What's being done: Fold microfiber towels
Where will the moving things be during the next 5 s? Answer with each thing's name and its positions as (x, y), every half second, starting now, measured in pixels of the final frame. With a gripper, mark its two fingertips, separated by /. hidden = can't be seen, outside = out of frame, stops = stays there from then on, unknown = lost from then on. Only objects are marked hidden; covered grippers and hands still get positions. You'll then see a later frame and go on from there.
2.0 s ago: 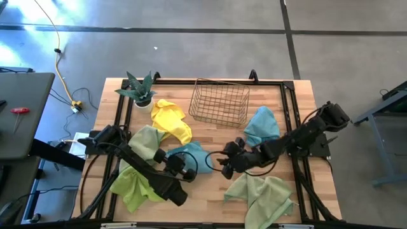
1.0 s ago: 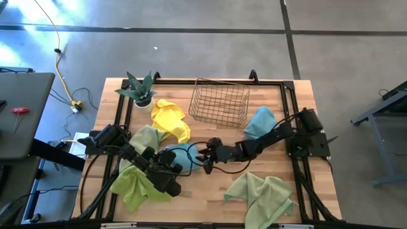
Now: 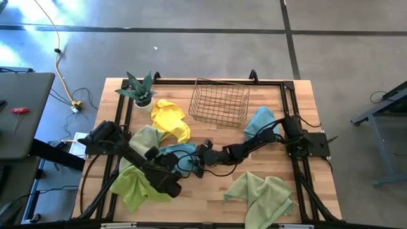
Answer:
blue microfiber towel: (180, 157) (186, 160) (192, 162) (198, 164) (200, 164) (200, 164) (200, 164) (201, 165) stops
robot's left gripper: (166, 156)/(168, 158) (166, 160)/(168, 165) (170, 167)/(171, 172) (172, 171)/(173, 176) (181, 173)/(183, 177) (187, 166)/(188, 170) (182, 161)/(183, 165) (183, 164)/(183, 168) (185, 166)/(185, 169) stops
robot's right gripper: (188, 161)/(190, 155) (190, 158)/(192, 152) (199, 160)/(201, 154) (220, 159)/(223, 153) (224, 169)/(228, 164) (220, 179)/(225, 178) (211, 179)/(216, 179) (211, 179)/(218, 181) (216, 171)/(224, 174) (213, 169)/(220, 172) (218, 171)/(218, 171)

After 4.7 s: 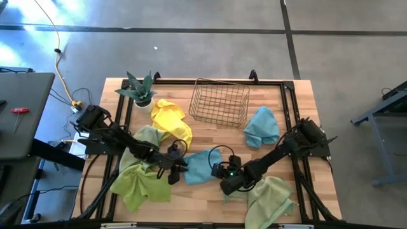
blue microfiber towel: (203, 167) (200, 168) (196, 167) (190, 162) (187, 159) (186, 157) (184, 155) (184, 155) (189, 145) (202, 121) (216, 99)
robot's left gripper: (185, 167)/(186, 170) (187, 172)/(186, 177) (191, 175)/(189, 182) (194, 158)/(194, 166) (190, 154)/(191, 162) (186, 152)/(187, 160) (178, 160)/(179, 167) (175, 167)/(175, 168) (182, 159)/(182, 159) (196, 120)/(196, 120) (208, 95)/(208, 95)
robot's right gripper: (215, 170)/(219, 171) (218, 172)/(218, 172) (210, 171)/(210, 171) (201, 157)/(201, 157) (191, 151)/(191, 151) (189, 151)/(189, 151) (187, 149)/(187, 149) (186, 151)/(186, 151) (191, 143)/(191, 143) (204, 118)/(204, 118) (220, 93)/(220, 93)

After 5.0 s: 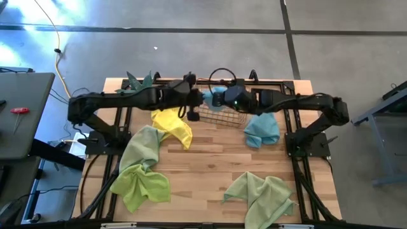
blue microfiber towel: (216, 99) (218, 94) (220, 88) (218, 92) (220, 97) (220, 98) (220, 98) (220, 99) (219, 100) (218, 101) (216, 106)
robot's left gripper: (208, 95)/(208, 95) (212, 93)/(212, 93) (210, 84)/(210, 84) (209, 88)/(209, 88) (210, 92)/(210, 92) (211, 89)/(211, 89) (210, 93)/(210, 93) (209, 97)/(209, 97) (211, 90)/(211, 90) (208, 94)/(208, 94) (207, 102)/(207, 103)
robot's right gripper: (220, 93)/(220, 93) (229, 86)/(229, 86) (229, 83)/(229, 83) (225, 90)/(225, 90) (227, 94)/(227, 94) (226, 93)/(226, 93) (226, 94)/(226, 94) (226, 96)/(226, 96) (225, 94)/(225, 94) (224, 98)/(224, 98) (221, 104)/(226, 104)

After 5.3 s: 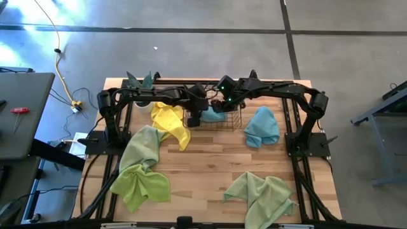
wire basket: (213, 109) (212, 109) (212, 109) (213, 109) (213, 109) (215, 109) (216, 110) (216, 109) (216, 109) (215, 108) (209, 100)
robot's left gripper: (202, 110)/(202, 115) (204, 114)/(202, 119) (210, 111)/(210, 117) (212, 112)/(212, 118) (194, 108)/(195, 114) (182, 97)/(184, 103) (174, 88)/(177, 94) (173, 90)/(176, 96) (172, 99)/(174, 106) (170, 113)/(171, 120) (170, 115)/(171, 122)
robot's right gripper: (217, 112)/(223, 112) (216, 107)/(222, 107) (219, 110)/(226, 109) (213, 106)/(219, 105) (211, 108)/(216, 106) (211, 121)/(214, 117) (220, 120)/(223, 116) (231, 100)/(237, 96) (228, 136)/(234, 133) (214, 143)/(220, 141) (213, 120)/(220, 118)

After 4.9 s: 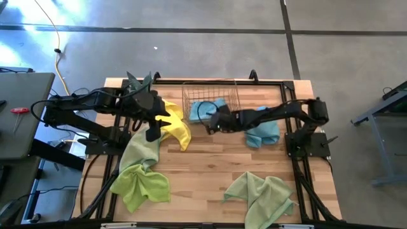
blue microfiber towel: (207, 110) (203, 105) stops
wire basket: (211, 102) (205, 95) stops
pale green microfiber towel: (261, 198) (261, 198) (261, 198) (261, 198) (261, 198) (261, 198) (261, 198) (260, 197) (259, 197) (257, 197) (243, 185)
robot's left gripper: (170, 116)/(171, 123) (169, 112)/(171, 119) (170, 114)/(171, 122) (170, 129)/(171, 137) (176, 151)/(175, 159) (180, 153)/(179, 162) (185, 165)/(186, 173) (191, 173)/(192, 180) stops
robot's right gripper: (213, 124)/(219, 122) (208, 111)/(214, 110) (206, 121)/(212, 119) (227, 166)/(232, 162) (259, 212)/(261, 204) (255, 226)/(253, 217) outside/(252, 228) outside outside (243, 223)/(243, 223) (227, 176)/(227, 176)

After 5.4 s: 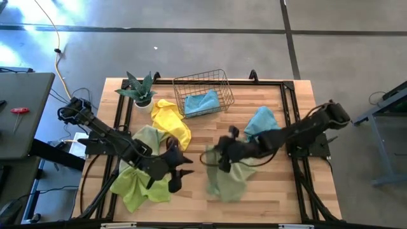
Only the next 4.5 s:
pale green microfiber towel: (229, 173) (224, 162) (220, 150) (220, 145) (218, 148) (215, 153) (212, 158) (213, 161) (212, 165) (205, 160)
robot's left gripper: (194, 162)/(195, 170) (202, 141)/(205, 148) (207, 142)/(210, 148) (207, 156)/(208, 158) (204, 156)/(205, 158) (200, 158)/(200, 158) (195, 152)/(195, 152) (195, 154)/(195, 154) (198, 152)/(198, 152) (202, 137)/(202, 137)
robot's right gripper: (213, 148)/(213, 148) (213, 136)/(213, 136) (212, 130)/(212, 130) (219, 126)/(219, 126) (225, 127)/(225, 127) (232, 133)/(232, 133) (233, 148)/(233, 148) (237, 161)/(237, 159) (229, 168)/(231, 160) (219, 167)/(221, 159)

